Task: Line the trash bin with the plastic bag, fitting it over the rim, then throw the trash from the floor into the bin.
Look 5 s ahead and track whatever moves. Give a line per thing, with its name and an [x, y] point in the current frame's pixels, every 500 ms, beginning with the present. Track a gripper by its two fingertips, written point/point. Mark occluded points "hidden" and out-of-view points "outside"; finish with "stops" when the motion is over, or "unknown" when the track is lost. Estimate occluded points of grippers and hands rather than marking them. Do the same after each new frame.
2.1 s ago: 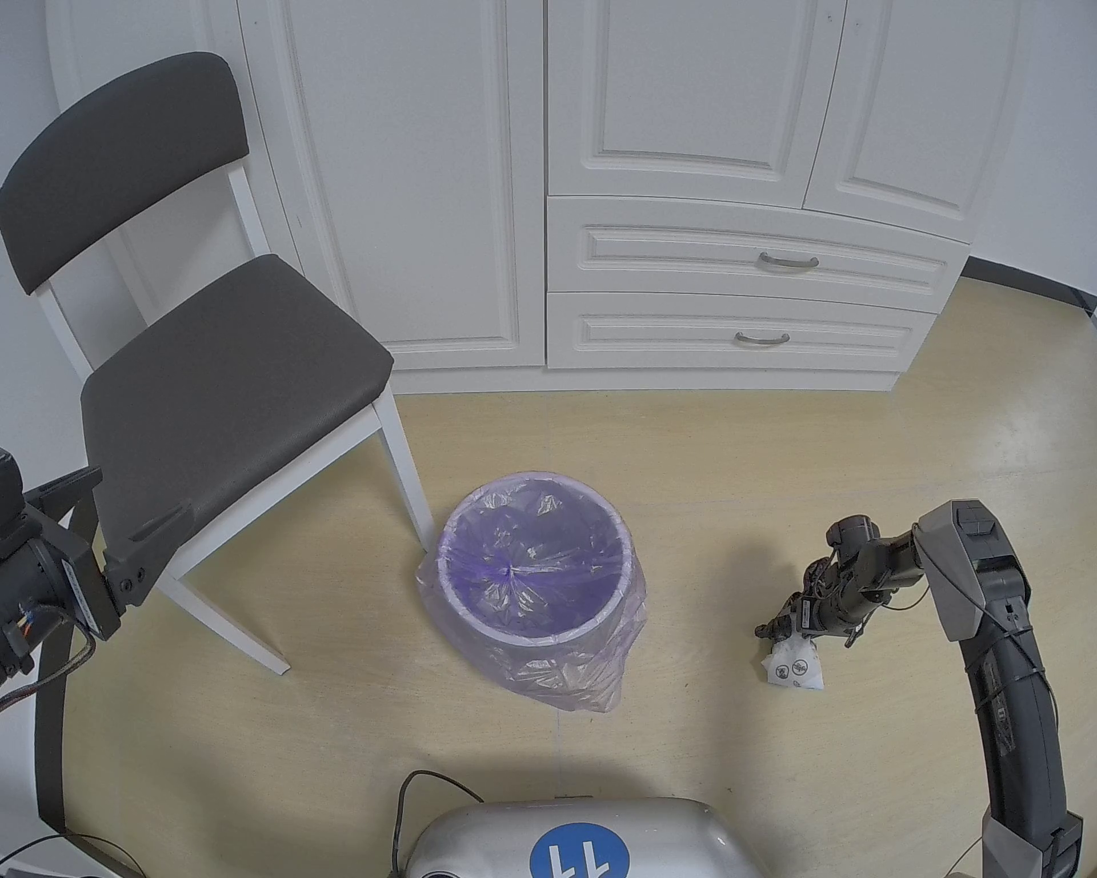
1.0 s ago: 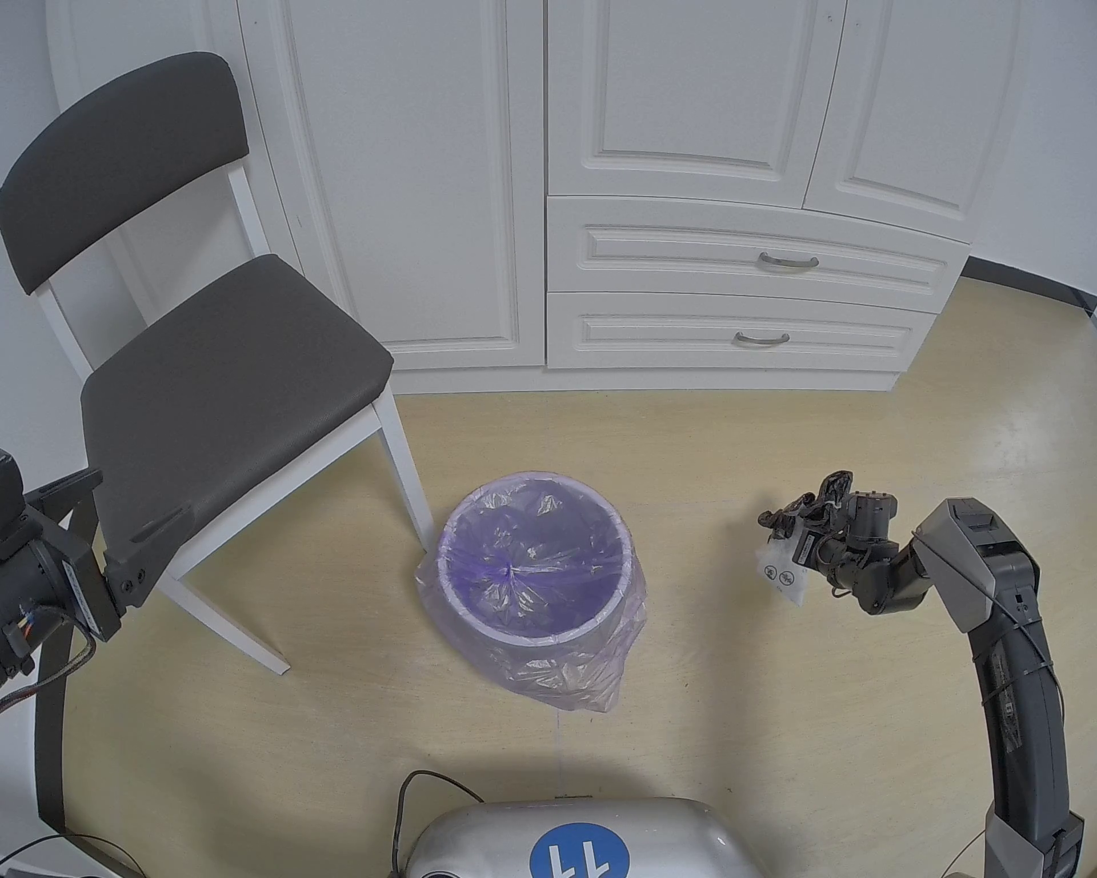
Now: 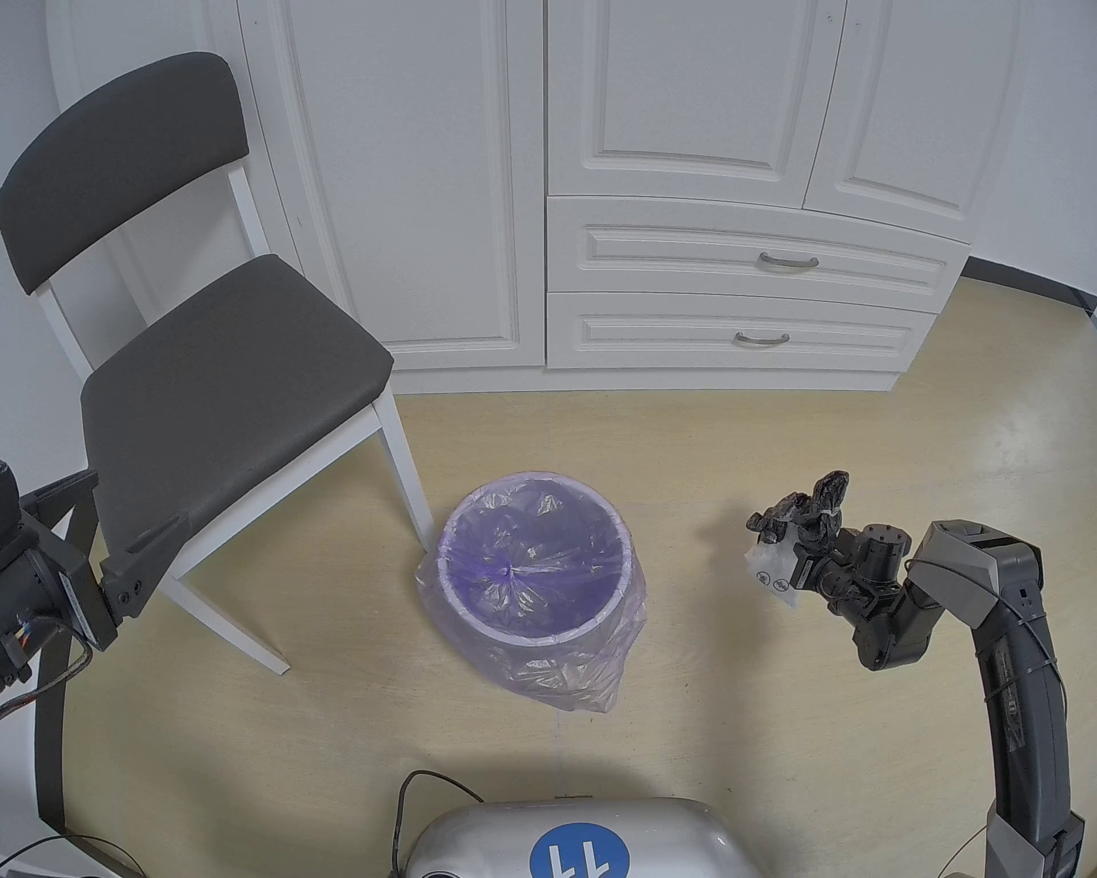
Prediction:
crumpled black and white plastic trash: [794, 532] [793, 524] [799, 512] [812, 488] [825, 465] [821, 441] [803, 419] [748, 431] [661, 451] [584, 470] [548, 486]
robot's left gripper: [98, 483]/[186, 522] [98, 482]/[186, 521] [102, 483]/[190, 525] [103, 484]/[191, 526] [103, 486]/[191, 528] [104, 473]/[192, 514] [113, 480]/[203, 520] [120, 485]/[210, 525] [122, 485]/[213, 525] [117, 484]/[209, 519] [110, 477]/[202, 508]
robot's right gripper: [797, 547]/[800, 548] [796, 539]/[799, 539] [795, 540]/[797, 540] [803, 525]/[806, 525] [828, 481]/[830, 481] [830, 457]/[833, 458] [810, 447]/[813, 447] [769, 453]/[772, 452] [687, 476]/[691, 476] [581, 494]/[586, 495] [530, 501]/[534, 502]

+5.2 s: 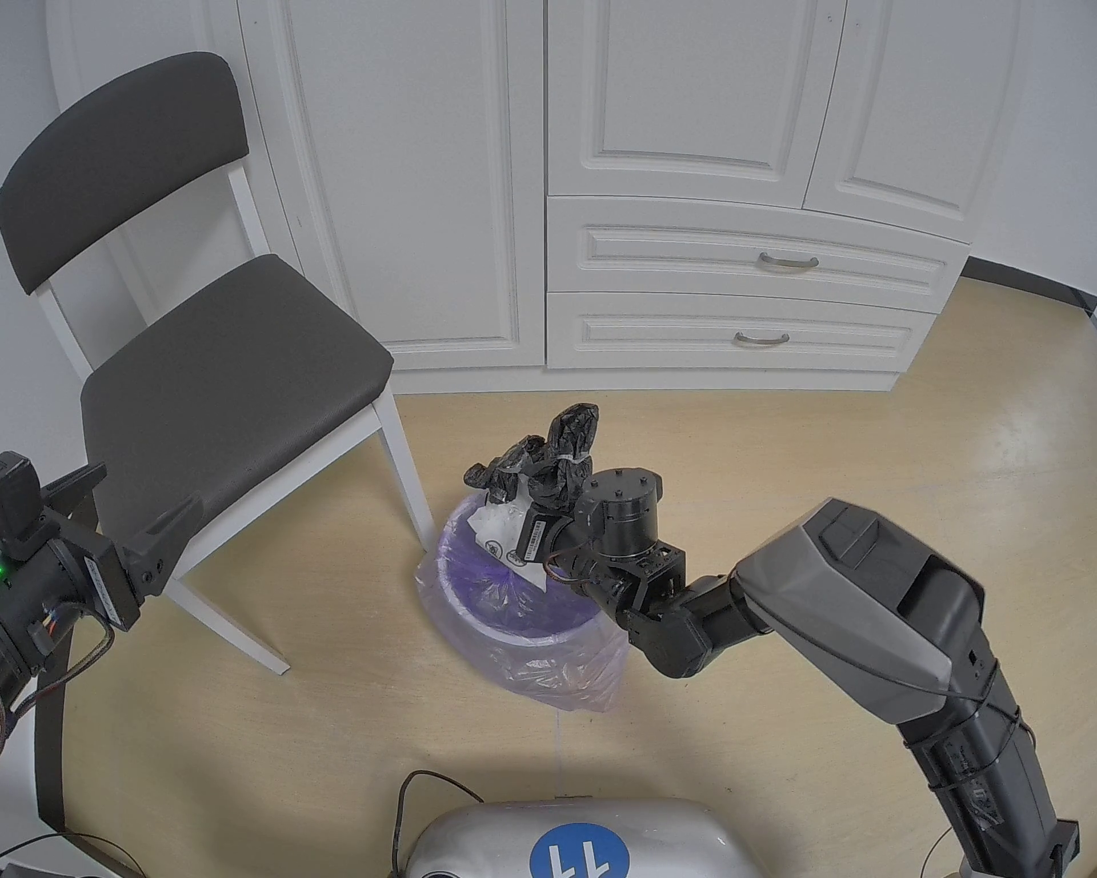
crumpled black and white plastic trash: [533, 492] [542, 530] [544, 544] [540, 528] [541, 538] [541, 547] [542, 557] [541, 545] [540, 533] stops
robot's right gripper: [535, 506]/[538, 506] [544, 538]/[548, 539] [549, 567]/[553, 567] [545, 541]/[549, 540] [513, 541]/[579, 540] [512, 536]/[581, 531] [537, 470]/[612, 454] [556, 392]/[638, 378] [581, 354]/[663, 338] [627, 435]/[704, 417] [727, 512]/[803, 495]

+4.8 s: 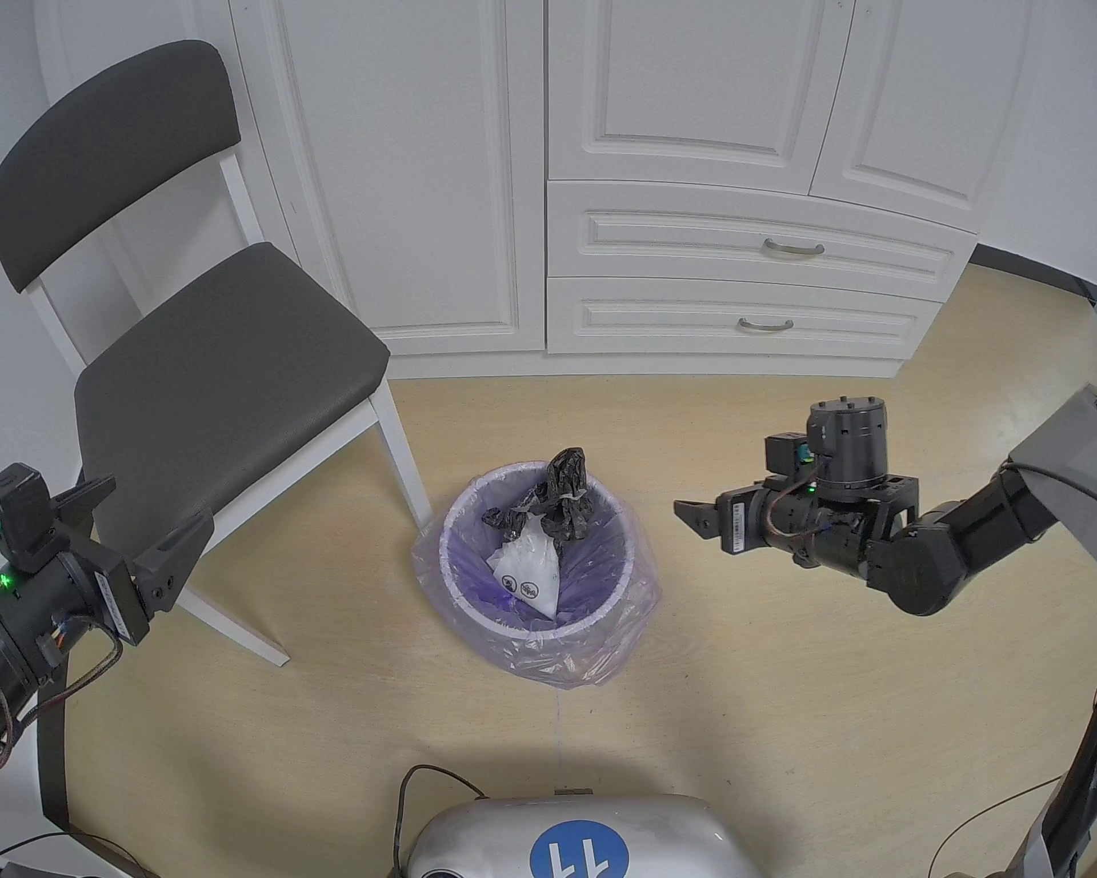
robot's left gripper: [116, 487]/[209, 521] [115, 507]/[207, 527] [116, 514]/[207, 529] [48, 507]/[132, 518] outside/[11, 568] outside outside stops
robot's right gripper: [680, 505]/[757, 486] [778, 517]/[854, 502] [854, 432]/[929, 434] [978, 389]/[1041, 407] outside outside outside stops

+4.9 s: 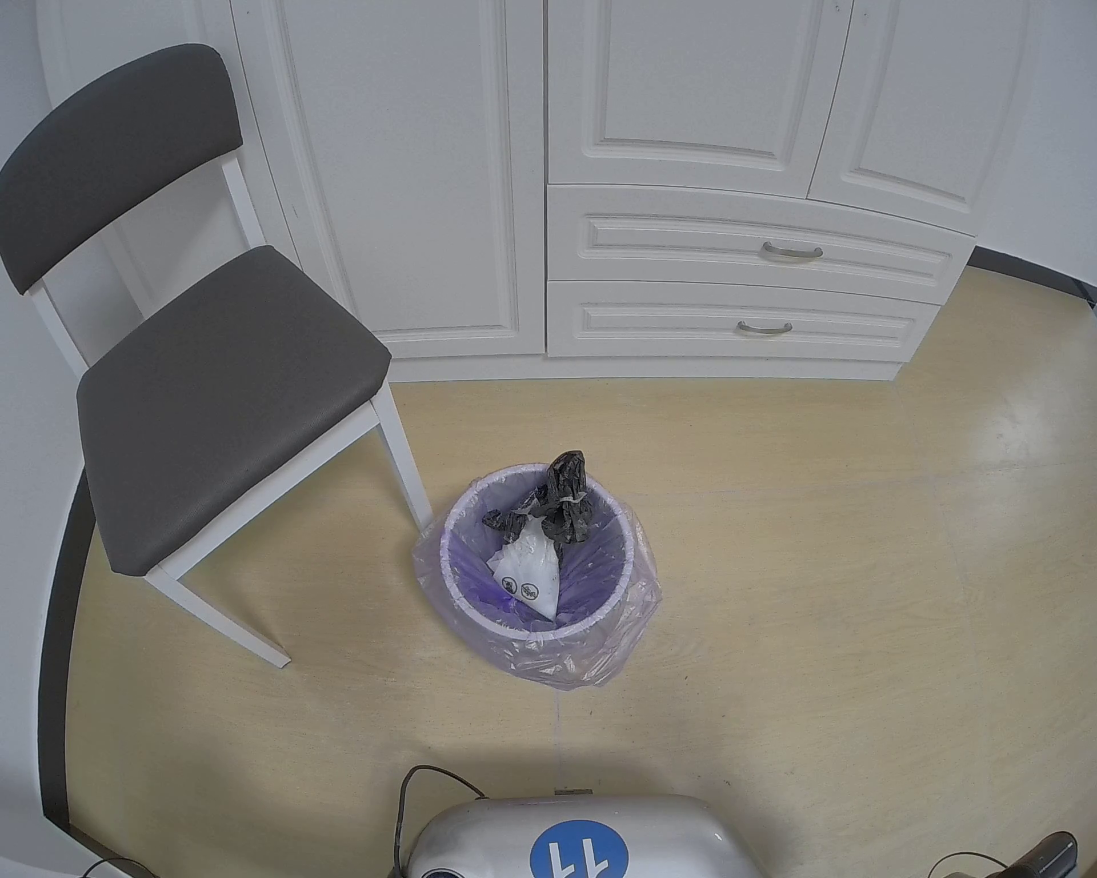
crumpled black and white plastic trash: [540, 532] [540, 532] [540, 532] [540, 532] [550, 532] [602, 535] [674, 543] [683, 547] [630, 544] [538, 541] [535, 543]
trash bin with purple plastic liner: [538, 573] [538, 573] [538, 573] [538, 573] [547, 573] [593, 574] [660, 581] [668, 584] [620, 581] [536, 580] [534, 583]
robot's left gripper: outside outside outside outside/[54, 718] [3, 710]/[81, 740] [13, 719]/[92, 750] [12, 720]/[91, 749] [13, 720]/[91, 749] [13, 720]/[91, 749] [23, 718]/[109, 763] [33, 724]/[118, 770]
robot's right gripper: outside outside outside [1052, 723]/outside [1024, 747]/[1087, 689] [1029, 740]/[1085, 696] [1030, 737]/[1091, 693] [1029, 739]/[1090, 693] [1029, 739]/[1090, 693] [1018, 751]/[1080, 700] [1017, 752]/[1079, 702]

